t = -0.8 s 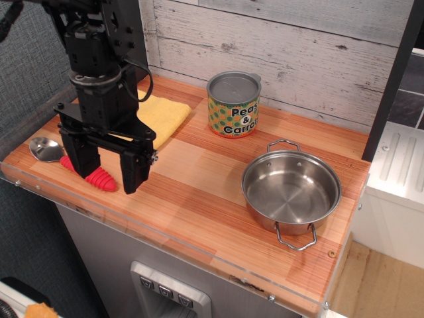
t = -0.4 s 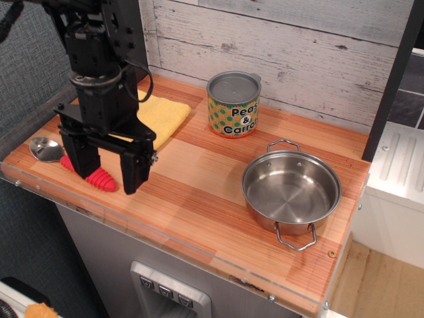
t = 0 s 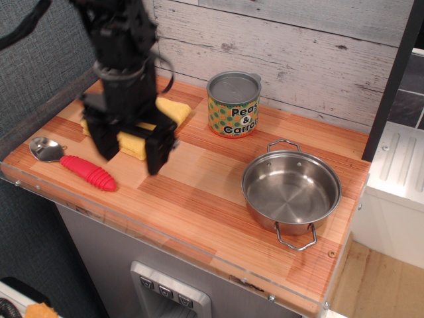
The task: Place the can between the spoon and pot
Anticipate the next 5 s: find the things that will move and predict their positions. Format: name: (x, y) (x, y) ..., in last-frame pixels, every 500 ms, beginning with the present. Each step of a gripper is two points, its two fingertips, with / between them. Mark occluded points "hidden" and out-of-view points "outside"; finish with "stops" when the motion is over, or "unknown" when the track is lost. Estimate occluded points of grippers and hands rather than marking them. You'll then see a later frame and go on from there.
peas and carrots can: (233, 105) (233, 105) (233, 105) (233, 105) (233, 105) (233, 105) (228, 110) (221, 125) (205, 154) (192, 171) (182, 180)
black robot gripper: (109, 157)/(154, 172) (152, 113)/(195, 130) (185, 78)/(226, 92) (211, 58)/(251, 69) (221, 62)/(260, 72) (225, 69)/(264, 79) (219, 79)/(259, 89) (212, 94)/(252, 106) (197, 128)/(239, 140) (184, 137)/(227, 150) (172, 129)/(217, 142)

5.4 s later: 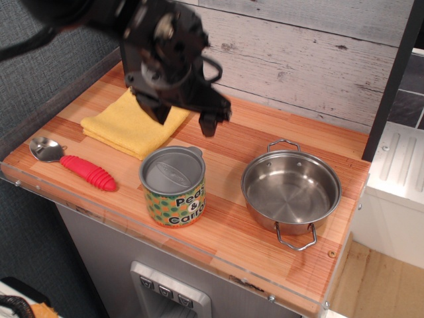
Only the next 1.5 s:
black robot gripper: (162, 123)/(208, 135) (113, 127)/(162, 136) (64, 132)/(117, 137) (15, 137)/(71, 138)

